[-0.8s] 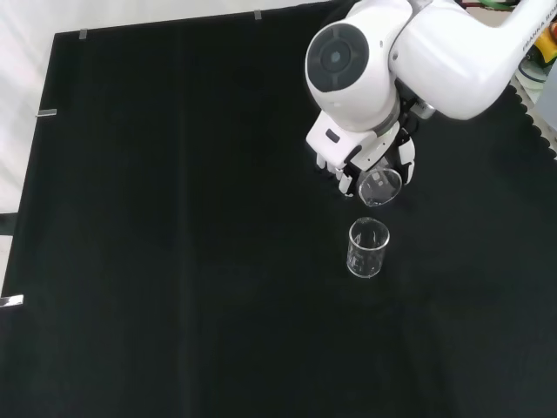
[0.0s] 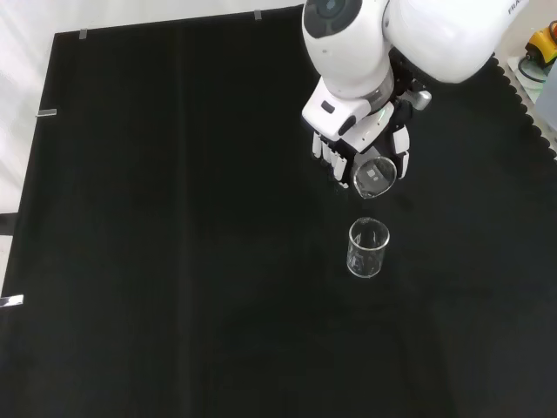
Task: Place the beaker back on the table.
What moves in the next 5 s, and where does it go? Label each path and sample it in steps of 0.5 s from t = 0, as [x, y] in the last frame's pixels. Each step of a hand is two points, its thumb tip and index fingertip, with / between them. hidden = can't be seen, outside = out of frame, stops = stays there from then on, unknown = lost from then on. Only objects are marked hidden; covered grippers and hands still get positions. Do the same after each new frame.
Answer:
clear glass beaker: [373, 174] [368, 171] [364, 170] [361, 169] [355, 170] [348, 173] [346, 177] [344, 181] [342, 186] [340, 190] [339, 193]
white five-fingered robot hand: [401, 179]/[346, 187] [395, 179]/[341, 185] [391, 179]/[338, 184] [387, 178]/[335, 183] [382, 178]/[331, 184] [377, 181]/[327, 188] [375, 183]/[326, 190] [373, 187]/[324, 194] [370, 192]/[322, 199] [368, 196]/[320, 202] [367, 199]/[319, 204]

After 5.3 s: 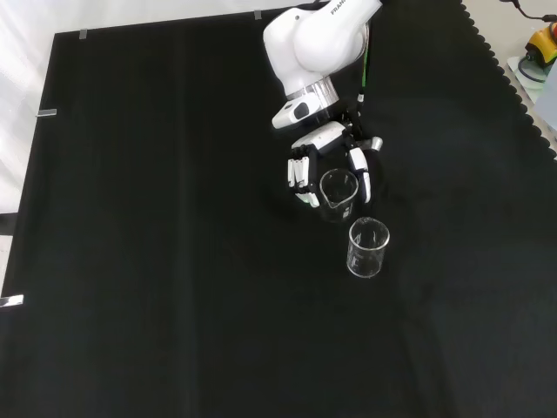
clear glass beaker: [338, 196] [337, 197] [336, 198] [338, 200] [339, 202] [340, 204] [339, 206] [341, 208] [337, 212] stops
white five-fingered robot hand: [366, 202]/[318, 206] [365, 203]/[317, 207] [364, 203]/[316, 208] [366, 206]/[318, 210] [367, 208]/[319, 212] [366, 211]/[321, 213] [361, 212]/[323, 214] [362, 216]/[326, 219] [358, 216]/[314, 225] [356, 215]/[309, 226] [357, 212]/[307, 223]

